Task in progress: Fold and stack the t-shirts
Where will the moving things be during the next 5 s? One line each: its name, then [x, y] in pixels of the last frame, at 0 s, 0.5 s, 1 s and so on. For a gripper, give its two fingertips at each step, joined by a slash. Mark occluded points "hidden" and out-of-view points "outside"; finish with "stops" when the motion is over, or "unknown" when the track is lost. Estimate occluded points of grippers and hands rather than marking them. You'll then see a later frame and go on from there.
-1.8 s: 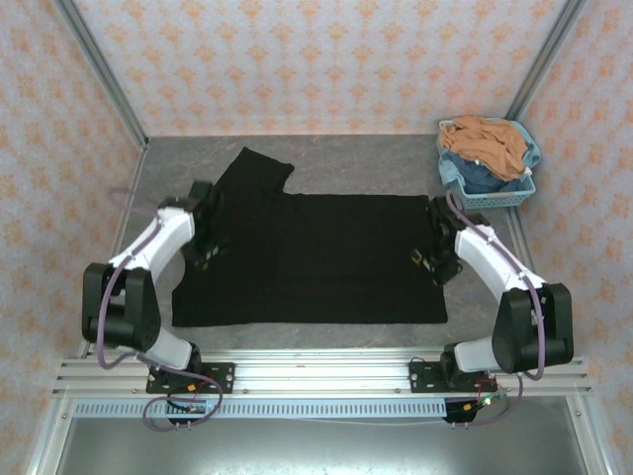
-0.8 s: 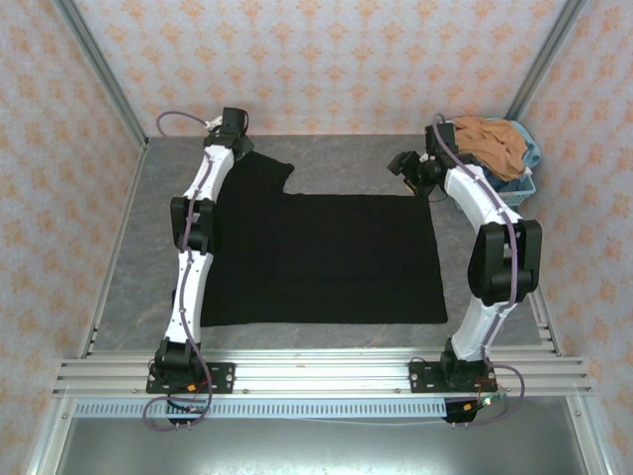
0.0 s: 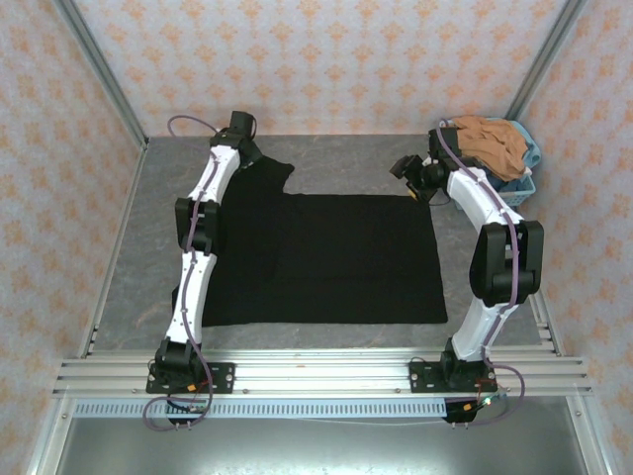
black t-shirt with floral print: [303, 252] [303, 252] [303, 252] [303, 252] [303, 254] [305, 256] [309, 266] [311, 275] [311, 279] stops
left gripper: [243, 165]/[257, 157] [245, 171]/[252, 167] [244, 171]/[249, 168] [242, 167]/[247, 164] [237, 171]/[242, 168] [227, 181]/[232, 178] [215, 217]/[220, 214] [204, 249]/[209, 246] [198, 274]/[203, 271] [196, 294]/[201, 291] [194, 306]/[199, 302]
right gripper: [395, 172]/[414, 198] [403, 176]/[421, 197] [410, 185]/[426, 199] [414, 191]/[424, 200] [417, 195]/[423, 199] [421, 195]/[426, 199] [427, 216]/[432, 220] [431, 233]/[436, 237] [433, 251]/[438, 255] [435, 262]/[440, 266] [437, 264]/[441, 268]

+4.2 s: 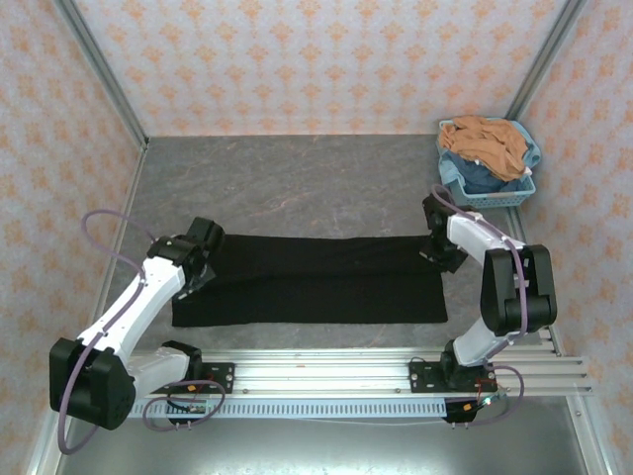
black t-shirt with floral print: [311, 280] [311, 281] [311, 281] [310, 282] [309, 282] [311, 276] [314, 265] [318, 254] [332, 244] stops
left gripper: [197, 287]/[202, 284] [195, 299]/[200, 295] [194, 311]/[199, 307] [193, 314]/[200, 308] [196, 316]/[208, 306] [205, 300]/[219, 289] [216, 275]/[231, 265] [228, 249]/[242, 240] [240, 197]/[258, 187] [261, 221]/[275, 211] [276, 198]/[289, 187]
right gripper: [434, 261]/[439, 265] [436, 263]/[441, 267] [437, 264]/[442, 268] [424, 258]/[436, 269] [416, 257]/[432, 270] [416, 256]/[431, 268] [415, 254]/[429, 265] [414, 252]/[426, 262] [420, 254]/[435, 268] [411, 253]/[428, 264] [382, 278]/[399, 291]

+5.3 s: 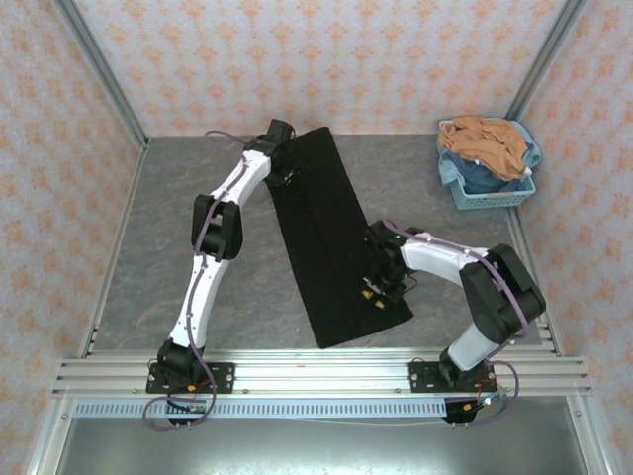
black t-shirt with floral print: [333, 242] [330, 239] [326, 236] [324, 235] [324, 235] [324, 235] [324, 235] [321, 238] [321, 232] [319, 215] [318, 201]
left gripper: [285, 185]/[298, 172] [273, 230]/[293, 216] [262, 274]/[289, 260] [266, 311]/[293, 298] [278, 336]/[300, 327] [285, 333]/[299, 326] [288, 330]/[294, 326] [282, 332]/[287, 328] [284, 318]/[289, 315] [285, 274]/[290, 269] [282, 227]/[286, 222]
right gripper: [364, 293]/[382, 307] [368, 290]/[391, 303] [371, 286]/[401, 299] [374, 299]/[405, 311] [374, 318]/[404, 330] [367, 320]/[390, 328] [368, 320]/[376, 324] [370, 326]/[376, 330] [367, 312]/[372, 316] [359, 262]/[365, 266] [351, 210]/[357, 215]

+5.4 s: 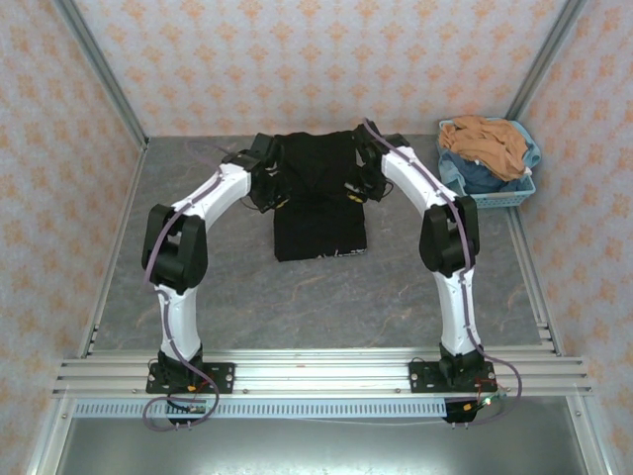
black t-shirt with floral print: [318, 196] [318, 194] [318, 194] [318, 194] [319, 194] [320, 194] [321, 252] [322, 250] [323, 247] [323, 244] [323, 241]
left gripper: [281, 206]/[286, 202] [277, 198]/[295, 186] [259, 230]/[281, 211] [268, 258]/[287, 238] [274, 257]/[285, 245] [279, 244]/[284, 238] [283, 306]/[288, 301] [275, 278]/[279, 273] [280, 277]/[287, 265] [287, 282]/[300, 263] [294, 288]/[313, 260]
right gripper: [349, 196]/[355, 200] [345, 188]/[364, 199] [356, 205]/[384, 221] [350, 230]/[373, 249] [351, 237]/[363, 249] [354, 234]/[359, 238] [364, 294]/[369, 299] [364, 273]/[369, 278] [362, 255]/[371, 266] [360, 237]/[374, 256] [357, 220]/[377, 245]

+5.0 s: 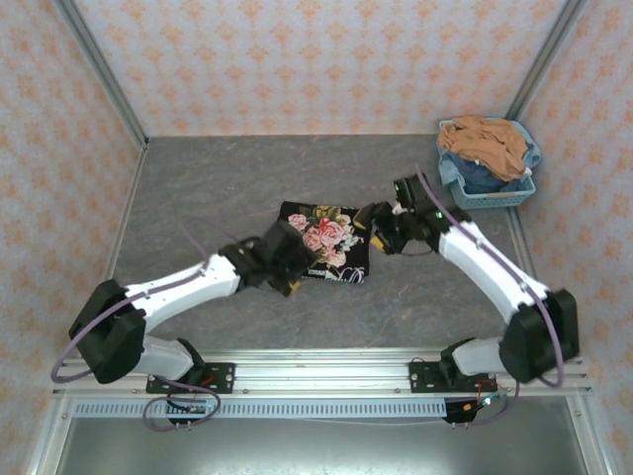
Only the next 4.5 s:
black t-shirt with floral print: [323, 241] [322, 240] [306, 228] [243, 197] [224, 181] [205, 165] stops
left gripper: [294, 288]/[313, 260] [315, 288]/[318, 270] [304, 266]/[306, 259] [242, 232]/[244, 222] [215, 218]/[224, 194] [188, 204]/[204, 166] [180, 202]/[211, 166] [167, 237]/[215, 217] [167, 236]/[220, 223] [172, 231]/[222, 219]
right gripper: [357, 220]/[377, 245] [363, 238]/[380, 261] [366, 239]/[383, 262] [370, 234]/[386, 256] [364, 210]/[384, 237] [358, 186]/[381, 218] [374, 176]/[405, 205] [405, 219]/[456, 232] [424, 222]/[479, 236] [428, 218]/[480, 233]

